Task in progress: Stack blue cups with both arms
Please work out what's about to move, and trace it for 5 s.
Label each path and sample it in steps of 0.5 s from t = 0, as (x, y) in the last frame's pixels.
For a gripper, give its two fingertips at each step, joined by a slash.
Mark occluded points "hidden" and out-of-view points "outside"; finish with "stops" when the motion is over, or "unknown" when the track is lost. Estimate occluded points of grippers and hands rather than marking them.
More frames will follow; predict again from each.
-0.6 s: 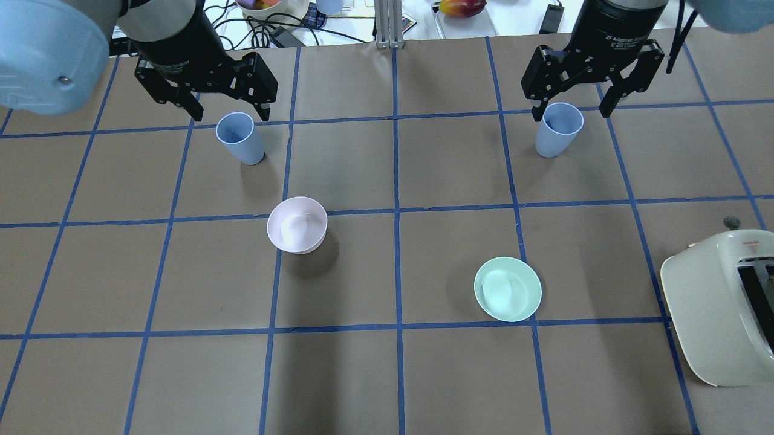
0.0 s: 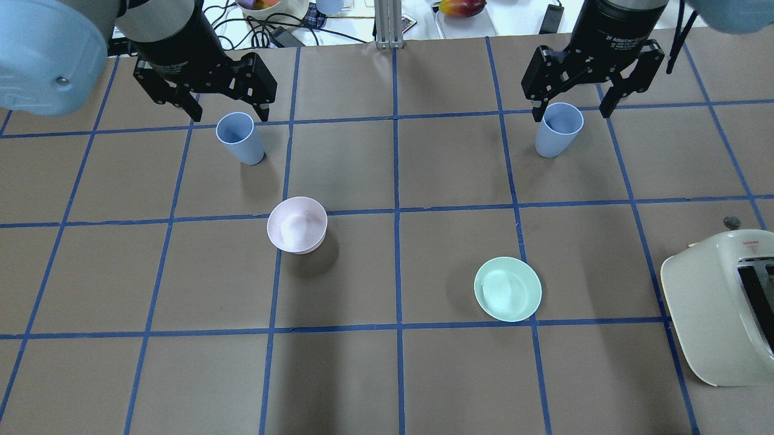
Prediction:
blue cup: (241, 138) (241, 138) (241, 138) (241, 138) (241, 138) (240, 138) (239, 139) (289, 138) (356, 140) (368, 149) (380, 159)
robot's left gripper: (203, 117)/(264, 116) (201, 115)/(262, 113) (202, 117)/(263, 115) (208, 122)/(268, 121) (227, 121)/(275, 118) (225, 124)/(267, 120) (240, 135)/(261, 132) (290, 123)/(292, 122) (381, 131)/(383, 131) (402, 153)/(404, 153) (388, 146)/(414, 139)
robot's right gripper: (537, 118)/(599, 115) (538, 118)/(599, 115) (538, 119)/(600, 115) (538, 120)/(600, 116) (544, 114)/(605, 112) (578, 84)/(634, 82) (579, 90)/(627, 88) (571, 105)/(616, 105) (566, 121)/(610, 121) (567, 128)/(601, 128) (578, 127)/(581, 127)

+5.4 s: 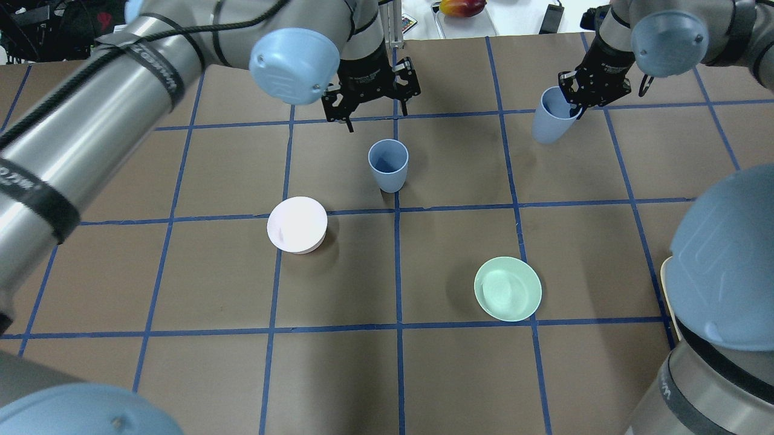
blue cup: (555, 115) (483, 117) (412, 120) (388, 137) (385, 147) (386, 144) (388, 141) (393, 143) (391, 151) stops
robot's left gripper: (351, 126)/(399, 111) (258, 135)/(321, 127) (198, 144)/(260, 137) (167, 127)/(232, 126) stops
robot's right gripper: (572, 115)/(575, 115) (519, 101)/(522, 102) (433, 122)/(436, 123) (404, 143)/(406, 144) (403, 151)/(406, 152) (403, 148)/(405, 149) (408, 143)/(411, 143) (399, 132)/(422, 140) (398, 117)/(443, 131) (451, 103)/(503, 106) (524, 109)/(583, 108)

